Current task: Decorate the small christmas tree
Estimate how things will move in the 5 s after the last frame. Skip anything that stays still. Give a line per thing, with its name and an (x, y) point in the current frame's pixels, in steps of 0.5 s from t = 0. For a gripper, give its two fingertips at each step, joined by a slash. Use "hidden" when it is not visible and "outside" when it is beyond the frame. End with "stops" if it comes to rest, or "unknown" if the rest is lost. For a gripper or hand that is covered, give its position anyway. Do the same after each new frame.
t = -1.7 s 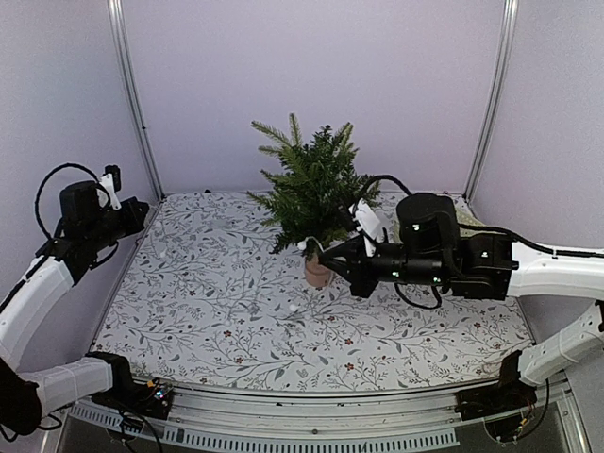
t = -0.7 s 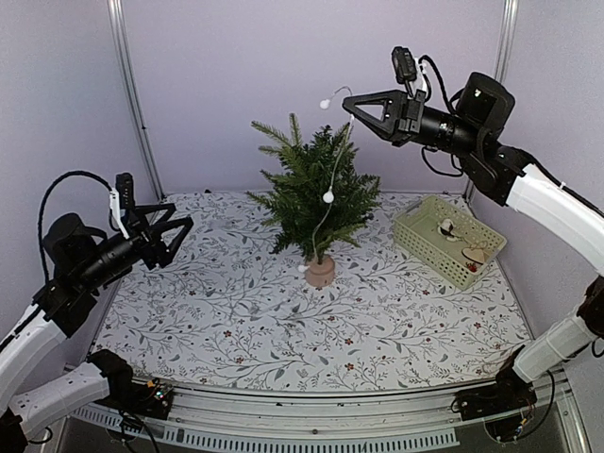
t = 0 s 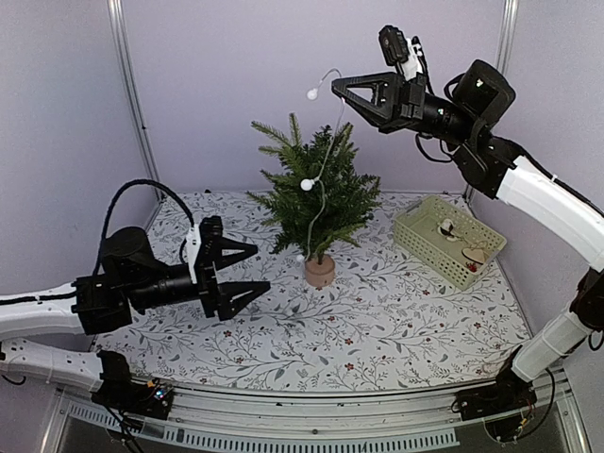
white globe string lights: (298, 264) (280, 255) (261, 246) (242, 236) (239, 230) (244, 236) (246, 245) (246, 255) (249, 260) (250, 261) (253, 253)
robot's left gripper: (257, 250)/(269, 284) (287, 245)/(299, 269) (296, 252)/(296, 252) (232, 161)/(232, 161) (227, 148)/(227, 148) (235, 156)/(235, 156) (238, 171)/(238, 171) (240, 179)/(240, 179) (257, 188)/(257, 188) (264, 191)/(264, 191) (262, 171)/(262, 171)
robot's right gripper: (333, 87)/(333, 87) (322, 79)/(322, 79) (326, 77)/(326, 77) (343, 69)/(343, 69) (350, 65)/(350, 65) (334, 96)/(334, 96) (332, 124)/(333, 125) (342, 125)/(350, 130) (357, 116)/(366, 112) (299, 147)/(314, 121) (289, 162)/(299, 146)

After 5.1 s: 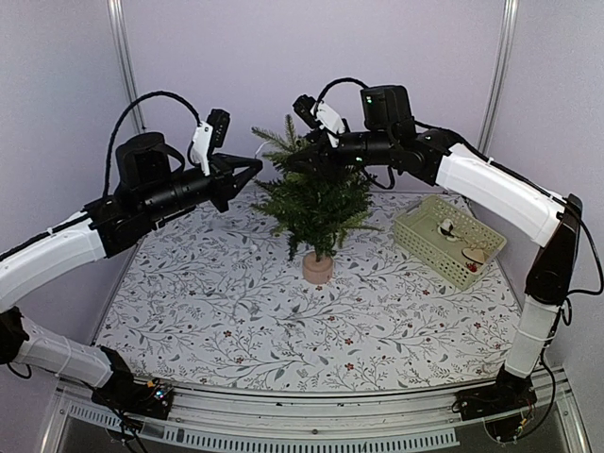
white globe string lights: (253, 252) (255, 251) (255, 253) (248, 254) (248, 255) (248, 257) (248, 258) (250, 258) (248, 262) (247, 280) (252, 292)
robot's left gripper: (261, 165)/(261, 165) (247, 174)/(247, 174) (240, 186)/(240, 186) (267, 212)/(267, 212) (263, 206)/(271, 212) (209, 205)/(227, 214) (210, 268)/(228, 269) (225, 275)/(227, 276) (228, 264)/(228, 264) (235, 260)/(235, 260) (239, 258)/(239, 258)
robot's right gripper: (290, 160)/(299, 146) (294, 156)/(302, 145) (294, 155)/(304, 143) (288, 162)/(303, 141) (287, 163)/(306, 135) (290, 157)/(310, 127) (303, 175)/(318, 140) (307, 191)/(319, 155) (307, 190)/(317, 157) (284, 192)/(288, 163) (253, 258)/(249, 227)

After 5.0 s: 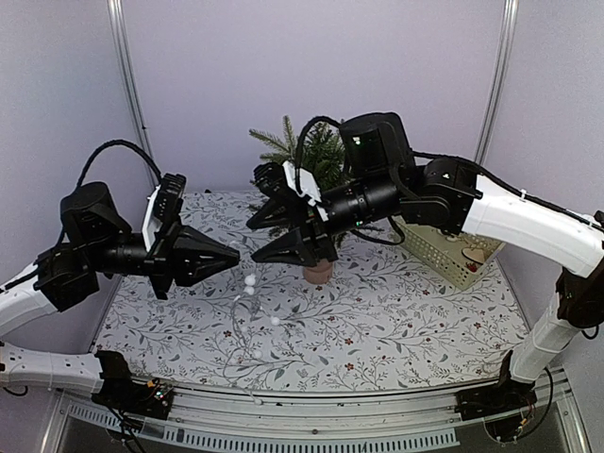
white globe string lights: (252, 293) (257, 289) (263, 271) (273, 265) (282, 260) (285, 261) (290, 261) (298, 262) (286, 265) (282, 248) (295, 236)
robot's left gripper: (238, 258)/(238, 258) (249, 254)/(249, 254) (242, 229)/(244, 248) (238, 237)/(247, 255) (275, 247)/(280, 270) (284, 259)/(284, 271) (253, 235)/(253, 235) (278, 249)/(283, 272) (292, 259)/(292, 259) (202, 214)/(202, 214) (149, 236)/(149, 236)
robot's right gripper: (253, 258)/(249, 227) (244, 238)/(244, 238) (259, 203)/(259, 203) (278, 185)/(278, 185) (281, 184)/(281, 184) (281, 188)/(281, 188) (298, 198)/(298, 198) (303, 195)/(303, 195) (301, 193)/(301, 193) (343, 181)/(343, 181) (357, 155)/(357, 155)

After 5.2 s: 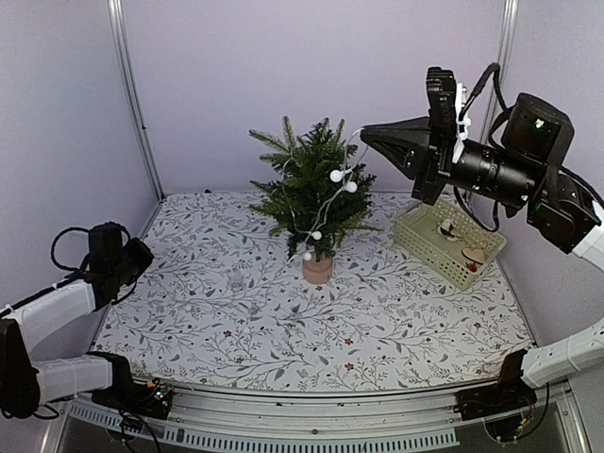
white globe string lights: (306, 241) (316, 236) (315, 223) (312, 220) (315, 217) (308, 207) (296, 185) (293, 174) (282, 172) (271, 177) (255, 177)
robot's left gripper: (146, 252)/(148, 250) (154, 226)/(168, 218) (242, 270)/(252, 290) (294, 306)/(301, 332) (301, 299)/(307, 328) (285, 286)/(285, 286) (204, 158)/(204, 158) (202, 136)/(202, 136) (195, 125)/(195, 125) (177, 142)/(177, 142) (147, 135)/(147, 135)
robot's right gripper: (363, 133)/(363, 133) (338, 119)/(338, 119) (339, 88)/(339, 88) (331, 85)/(331, 85) (332, 83)/(332, 83) (336, 79)/(336, 79) (389, 48)/(389, 48) (406, 49)/(406, 49) (377, 59)/(377, 59) (342, 107)/(343, 107) (328, 116)/(342, 106)

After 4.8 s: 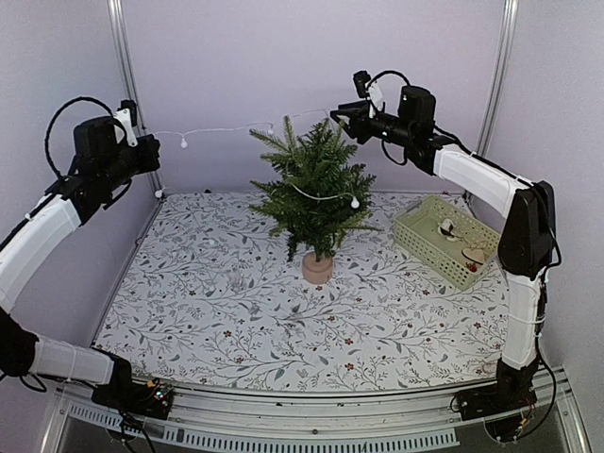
white globe string lights: (260, 177) (245, 177) (251, 183) (267, 194) (281, 209) (293, 218) (298, 219) (300, 221) (305, 225) (343, 226) (349, 226)
robot's left gripper: (156, 144)/(156, 144) (146, 126)/(146, 126) (168, 111)/(168, 111) (204, 127)/(204, 127) (280, 163)/(280, 163) (312, 163)/(312, 163) (322, 166)/(322, 166) (322, 170)/(322, 170) (321, 171)/(321, 171) (341, 189)/(345, 194) (289, 185)/(301, 210)
robot's right gripper: (332, 114)/(341, 109) (329, 118)/(345, 106) (353, 91)/(380, 80) (363, 94)/(379, 82) (349, 152)/(353, 135) (330, 238)/(332, 216) (313, 245)/(320, 219) (296, 245)/(301, 228) (311, 244)/(311, 244) (368, 222)/(368, 222) (400, 197)/(400, 197)

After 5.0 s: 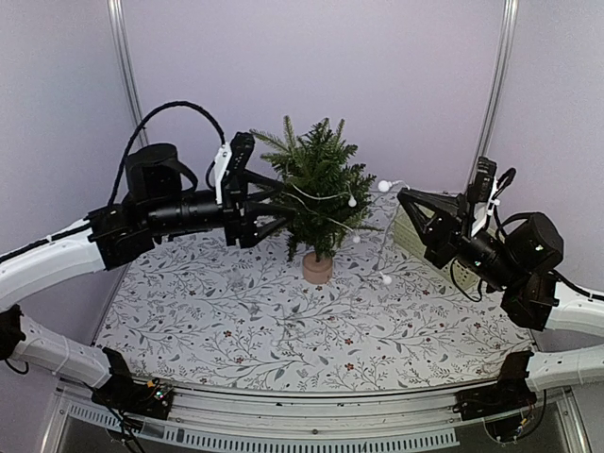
white globe string lights: (349, 226) (357, 218) (359, 212) (360, 211) (344, 205) (308, 187) (310, 156) (312, 158) (308, 149) stops
robot's left gripper: (283, 188)/(295, 214) (284, 295)/(291, 314) (297, 316)/(303, 334) (312, 329)/(312, 329) (244, 216)/(244, 216) (205, 135)/(205, 135) (193, 76)/(193, 76) (198, 72)/(198, 72) (201, 54)/(201, 54) (206, 61)/(206, 61) (205, 61)/(205, 61)
robot's right gripper: (401, 193)/(401, 193) (421, 158)/(421, 158) (421, 155)/(421, 155) (419, 154)/(419, 154) (433, 145)/(433, 145) (438, 147)/(438, 147) (439, 138)/(439, 138) (428, 135)/(428, 135) (411, 125)/(411, 125) (400, 126)/(401, 126) (388, 132)/(390, 132)

